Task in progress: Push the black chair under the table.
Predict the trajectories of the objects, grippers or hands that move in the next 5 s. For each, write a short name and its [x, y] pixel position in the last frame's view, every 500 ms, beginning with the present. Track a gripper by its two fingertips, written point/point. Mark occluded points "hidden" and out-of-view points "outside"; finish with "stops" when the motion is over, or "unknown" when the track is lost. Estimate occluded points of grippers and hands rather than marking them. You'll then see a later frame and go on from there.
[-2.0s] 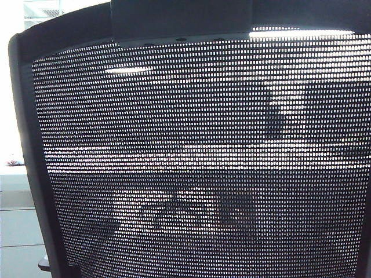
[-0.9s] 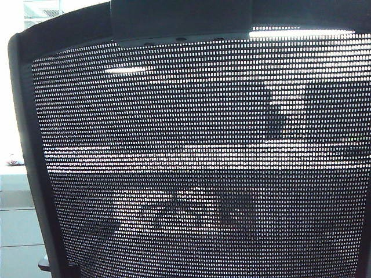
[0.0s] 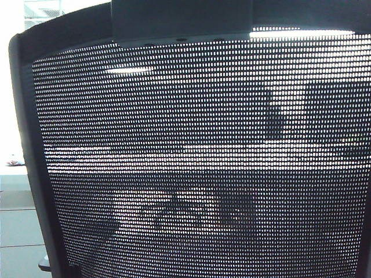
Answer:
left gripper: outside outside outside outside outside outside [21, 56]/[20, 60] [18, 56]/[17, 60] [31, 71]/[30, 75] [37, 78]/[36, 82] [45, 73]/[44, 77]

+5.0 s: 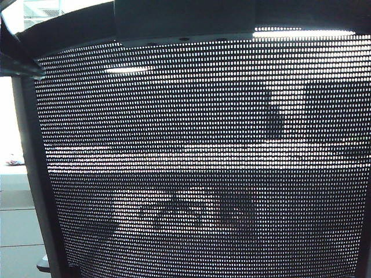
black mesh office chair: [202, 153] [203, 154] [205, 155] [206, 155] [200, 157] [205, 159] [209, 159] [209, 159] [209, 159] [209, 159] [205, 159]
left gripper: [45, 73]/[43, 77] [47, 71]/[46, 75] [52, 71]/[51, 75] [67, 82]/[66, 87] [59, 85]/[58, 90] [41, 76]/[40, 80] [13, 58]/[11, 61] [32, 15]/[30, 19] [67, 56]/[66, 61] [75, 74]/[74, 79] [88, 83]/[87, 87]
right gripper: outside [363, 47]/[365, 51] [363, 48]/[365, 52] [340, 64]/[343, 69] [306, 77]/[309, 81] [316, 80]/[320, 85] [315, 77]/[318, 81] [314, 77]/[317, 81] [314, 77]/[317, 81] [313, 77]/[316, 81] [307, 78]/[310, 81]

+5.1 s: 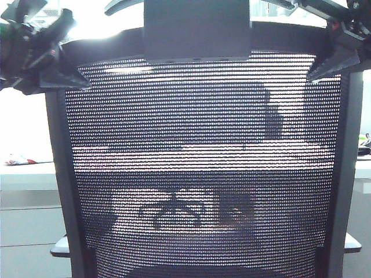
black mesh office chair: [204, 159] [202, 160] [202, 160] [202, 161] [205, 161] [207, 162] [207, 162] stops
left gripper: [91, 85]/[90, 88] [95, 89]/[94, 93] [98, 93]/[96, 97] [101, 93]/[100, 97] [110, 96]/[109, 99] [120, 98]/[119, 102] [126, 100]/[125, 103] [132, 103]/[131, 106] [137, 104]/[136, 106] [147, 103]/[145, 106] [151, 103]/[150, 106]
right gripper: [306, 78]/[309, 82] [301, 80]/[304, 84] [297, 82]/[300, 86] [294, 84]/[296, 87] [288, 87]/[291, 90] [279, 92]/[282, 95] [272, 97]/[275, 100] [271, 100]/[274, 103] [271, 101]/[273, 104] [271, 102]/[273, 105] [268, 103]/[270, 105]

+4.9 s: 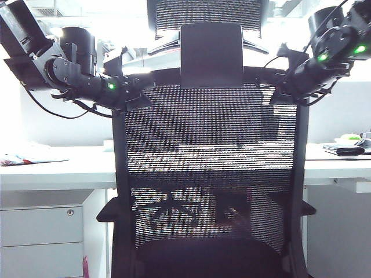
left gripper: [152, 103]/[151, 105] [149, 103]/[148, 106] [144, 99]/[143, 102] [125, 60]/[123, 66] outside outside outside outside outside outside outside
right gripper: [269, 103]/[271, 105] [264, 103]/[267, 106] [265, 99]/[268, 102] [279, 55]/[281, 58] outside outside outside outside outside outside outside

